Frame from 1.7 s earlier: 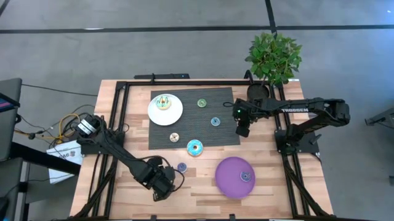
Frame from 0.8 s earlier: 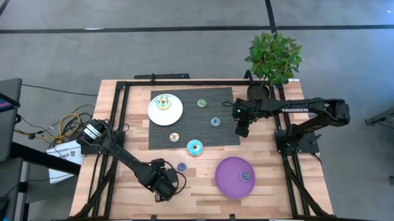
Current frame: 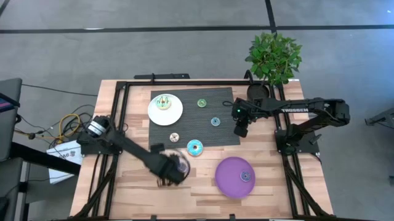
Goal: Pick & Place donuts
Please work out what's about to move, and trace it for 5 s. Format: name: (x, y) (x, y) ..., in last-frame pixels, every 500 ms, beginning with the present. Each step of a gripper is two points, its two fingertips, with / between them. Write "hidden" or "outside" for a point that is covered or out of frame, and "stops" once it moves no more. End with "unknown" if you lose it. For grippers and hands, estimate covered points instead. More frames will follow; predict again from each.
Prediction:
robot's left gripper: (161, 161)/(161, 162) (162, 119)/(163, 120) (157, 110)/(157, 111) (157, 110)/(158, 111) (154, 110)/(156, 114) (154, 111)/(157, 115) (153, 108)/(156, 113) (152, 107)/(157, 114) (152, 105)/(157, 113) (149, 109)/(156, 116) (156, 124)/(163, 129)
robot's right gripper: (236, 124)/(238, 120) (234, 123)/(236, 120) (231, 120)/(234, 118) (230, 119)/(232, 116) (230, 119)/(232, 116) (230, 119)/(232, 116) (230, 119)/(232, 116) (230, 119)/(232, 116) (229, 119)/(232, 116) (229, 118)/(232, 116) (223, 114)/(226, 112)

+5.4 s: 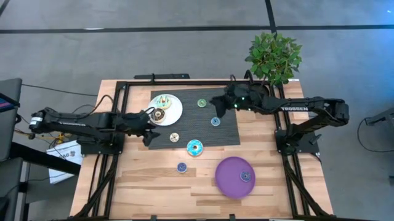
robot's left gripper: (156, 127)/(160, 134) (148, 119)/(151, 128) (144, 116)/(148, 125) stops
robot's right gripper: (210, 101)/(212, 99) (201, 96)/(205, 94) (195, 103)/(204, 98) (197, 105)/(208, 100) (197, 105)/(207, 101) (199, 105)/(205, 102) (200, 105)/(204, 103) (201, 107)/(204, 105) (201, 107)/(204, 105) (202, 108)/(206, 105) (220, 137)/(224, 134)

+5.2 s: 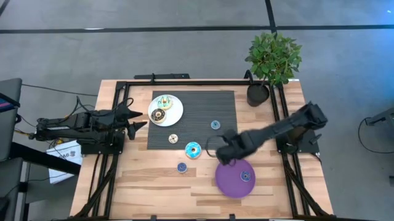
robot's left gripper: (143, 114)/(147, 122) (143, 114)/(147, 122) (143, 115)/(147, 122) (143, 115)/(147, 123) (143, 115)/(147, 123) (143, 116)/(147, 124) (147, 118)/(149, 128) (155, 122)/(156, 133) (169, 124)/(171, 134) (177, 134)/(177, 145) (176, 133)/(176, 143)
robot's right gripper: (230, 149)/(235, 146) (236, 168)/(240, 165) (236, 170)/(240, 166) (236, 169)/(243, 164) (236, 169)/(243, 163) (228, 158)/(231, 151) (212, 143)/(212, 143) (219, 137)/(219, 137) (236, 130)/(236, 130) (242, 129)/(242, 129) (242, 129)/(242, 129)

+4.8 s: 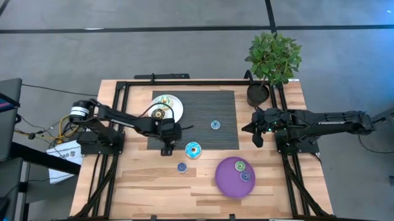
small cream donut: hidden (173, 139) (173, 139) (174, 139) (174, 139) (179, 135) (197, 132) (218, 144) (227, 155) (229, 161) (230, 164)
robot's left gripper: (176, 135)/(175, 145) (176, 133)/(175, 143) (174, 135)/(173, 144) (175, 134)/(174, 144) (175, 136)/(174, 144) (177, 134)/(176, 141) (197, 125)/(197, 133) (222, 138)/(222, 146) (234, 161)/(233, 169) (232, 161)/(232, 168) (229, 160)/(231, 168)

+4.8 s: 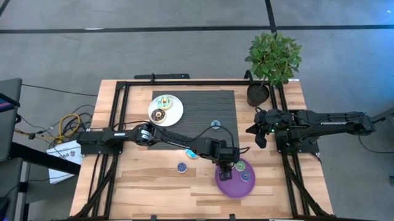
robot's left gripper: (229, 161)/(231, 169) (229, 159)/(231, 169) (228, 156)/(231, 168) (221, 152)/(223, 162) (212, 151)/(211, 158) (194, 142)/(194, 146) (175, 135)/(175, 139) (164, 132)/(165, 136) (162, 136)/(163, 140) stops
robot's right gripper: (246, 131)/(246, 131) (246, 131)/(246, 131) (246, 131)/(246, 131) (244, 130)/(244, 130) (236, 129)/(236, 129) (226, 129)/(226, 129) (217, 125)/(217, 125) (211, 129)/(216, 121) (211, 126)/(221, 118) (212, 128)/(221, 122) (212, 128)/(221, 122)

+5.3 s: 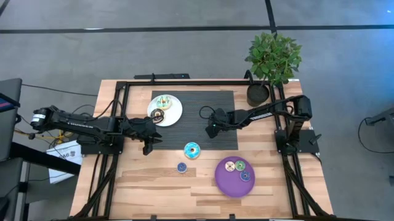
small light blue donut: hidden hidden hidden (228, 147) (236, 178) (237, 182) (240, 185) stops
robot's left gripper: (162, 137)/(163, 141) (162, 137)/(163, 141) (162, 135)/(163, 139) (163, 133)/(163, 137) (163, 134)/(163, 137) (163, 134)/(163, 137) (163, 133)/(163, 137) (163, 133)/(163, 137) (163, 133)/(163, 137) (164, 133)/(164, 137) (173, 138)/(173, 141)
robot's right gripper: (213, 127)/(220, 123) (214, 126)/(220, 123) (216, 126)/(221, 122) (229, 150)/(232, 146) (236, 181)/(239, 176) (238, 189)/(242, 182) (239, 190)/(243, 182) (238, 190)/(243, 181) (233, 168)/(239, 159) (223, 139)/(223, 139) (227, 136)/(227, 136)

